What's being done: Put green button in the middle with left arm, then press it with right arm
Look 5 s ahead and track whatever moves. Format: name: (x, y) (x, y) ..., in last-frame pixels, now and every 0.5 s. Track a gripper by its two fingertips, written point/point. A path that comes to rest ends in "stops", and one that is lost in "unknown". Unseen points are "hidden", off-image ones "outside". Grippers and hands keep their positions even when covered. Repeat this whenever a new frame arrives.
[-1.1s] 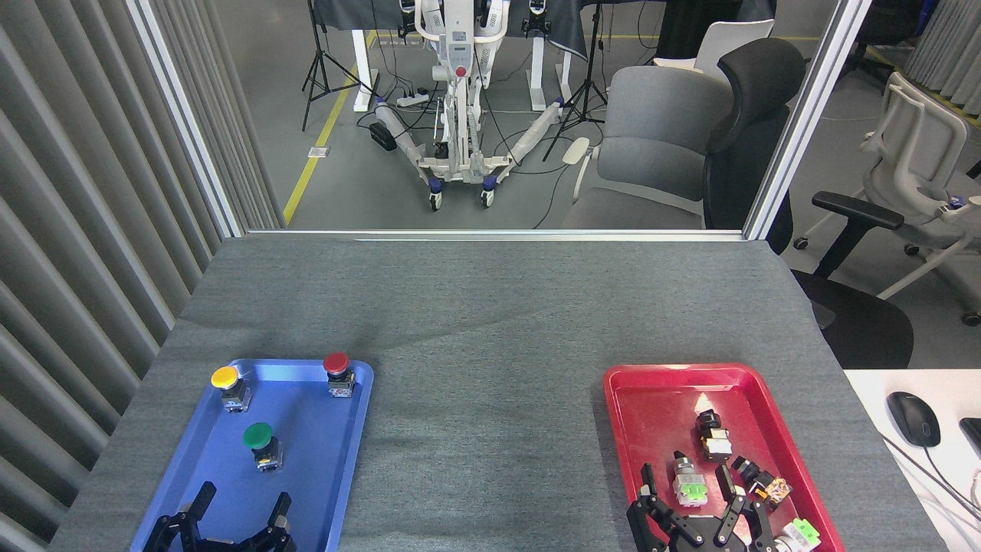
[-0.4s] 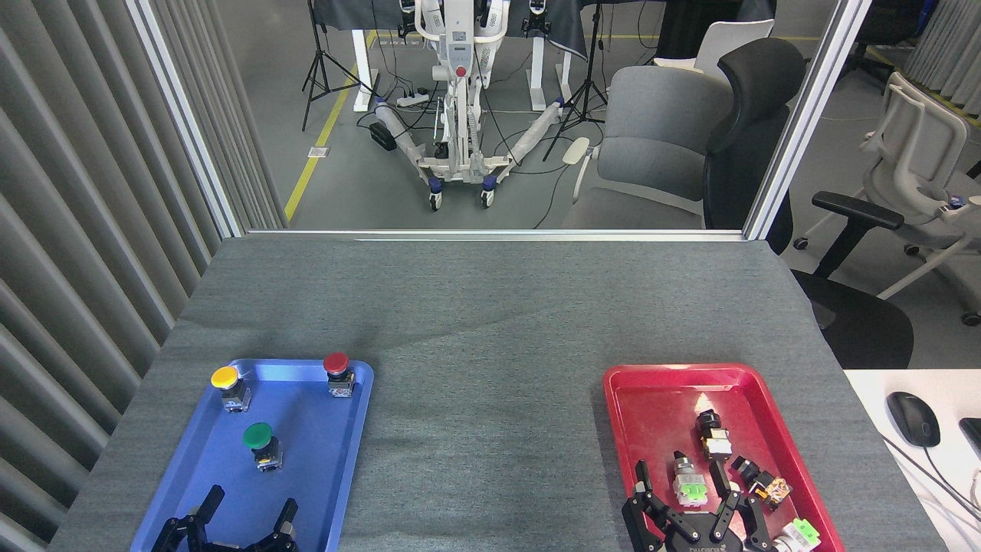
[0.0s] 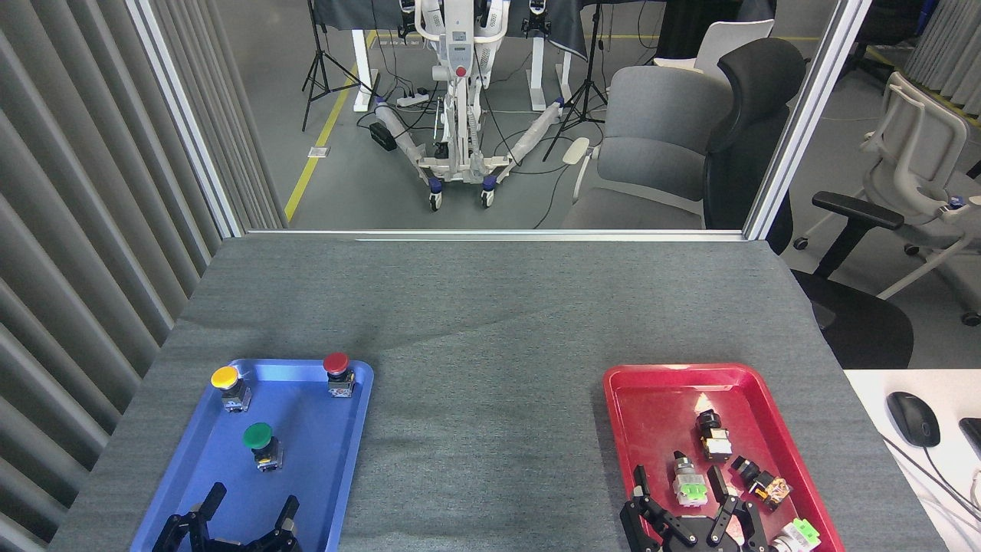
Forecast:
green push button: (264, 446) (264, 446) (264, 446) (265, 447) (280, 442) (402, 395) (539, 445) (527, 447) stops
robot's left gripper: (220, 480)/(287, 491) (222, 469)/(286, 475) (234, 469)/(294, 470) (234, 453)/(291, 448) (274, 434)/(274, 434) (416, 379)/(416, 379) (537, 425)/(553, 438) (509, 423)/(556, 461) (363, 418)/(425, 440) (277, 430)/(342, 439) (267, 448)/(329, 456)
robot's right gripper: (710, 468)/(642, 468) (700, 464)/(629, 467) (693, 461)/(623, 465) (685, 448)/(615, 454) (686, 438)/(617, 445) (693, 434)/(624, 442) (707, 430)/(637, 438) (705, 442)/(637, 449) (677, 415)/(631, 423) (546, 403)/(542, 405) (522, 421)/(517, 423)

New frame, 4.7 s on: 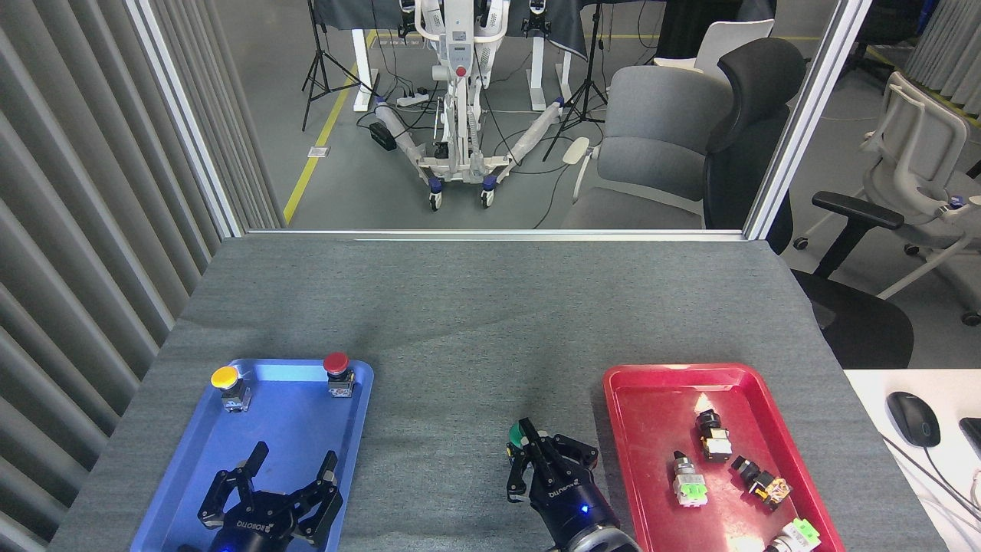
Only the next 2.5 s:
robot's left gripper: (266, 440)/(328, 448) (269, 451)/(330, 458) (268, 448)/(329, 456) (266, 448)/(327, 455) (261, 438)/(322, 446) (225, 439)/(291, 441)
robot's right gripper: (526, 422)/(522, 424) (528, 429)/(521, 432) (529, 414)/(521, 417) (619, 387)/(558, 393) (734, 423)/(666, 416) (724, 444)/(658, 440)

